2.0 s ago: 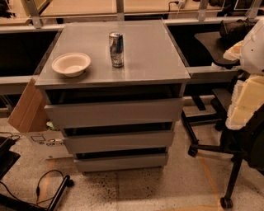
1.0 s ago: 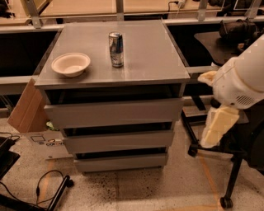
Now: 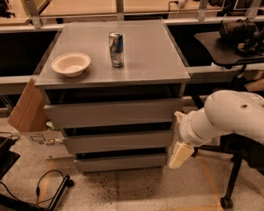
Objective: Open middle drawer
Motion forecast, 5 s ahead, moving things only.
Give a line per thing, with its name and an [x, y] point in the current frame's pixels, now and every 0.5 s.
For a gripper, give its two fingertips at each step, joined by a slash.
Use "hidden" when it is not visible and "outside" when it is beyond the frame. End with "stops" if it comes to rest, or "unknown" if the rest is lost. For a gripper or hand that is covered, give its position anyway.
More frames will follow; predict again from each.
robot gripper: [172, 167]/[175, 114] [167, 169]/[170, 118] [156, 176]/[156, 130] [152, 174]/[149, 132] [148, 170]/[145, 131] [145, 167]/[143, 130] [143, 164]/[142, 130] [143, 159]/[143, 135] [144, 155]/[143, 139] [143, 161]/[143, 137] [142, 168]/[143, 134]

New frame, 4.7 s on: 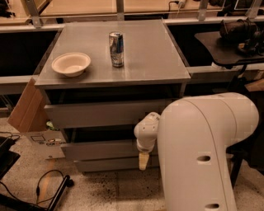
grey drawer: [118, 143] [118, 143] [118, 145] [118, 151] [119, 158] [119, 161] stops
robot gripper: [142, 169]/[143, 134] [142, 167]/[143, 135] [143, 163]/[142, 140] [144, 159]/[143, 147] [146, 158]/[144, 152] [146, 158]/[145, 152] [147, 158]/[146, 152] [148, 156]/[147, 151] [150, 160]/[149, 155] [152, 166]/[151, 160] [152, 173]/[151, 168]

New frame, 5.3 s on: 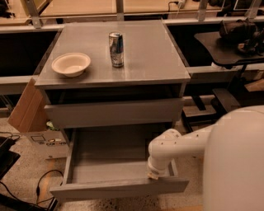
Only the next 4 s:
grey drawer: [120, 164] [121, 174] [121, 179] stops
robot gripper: [152, 179]/[151, 175] [150, 193]/[149, 189] [148, 209]/[146, 208] [148, 209]/[146, 208] [147, 209]/[146, 207] [148, 209]/[146, 209] [148, 209]/[146, 209] [152, 199]/[149, 194] [163, 163]/[160, 159]

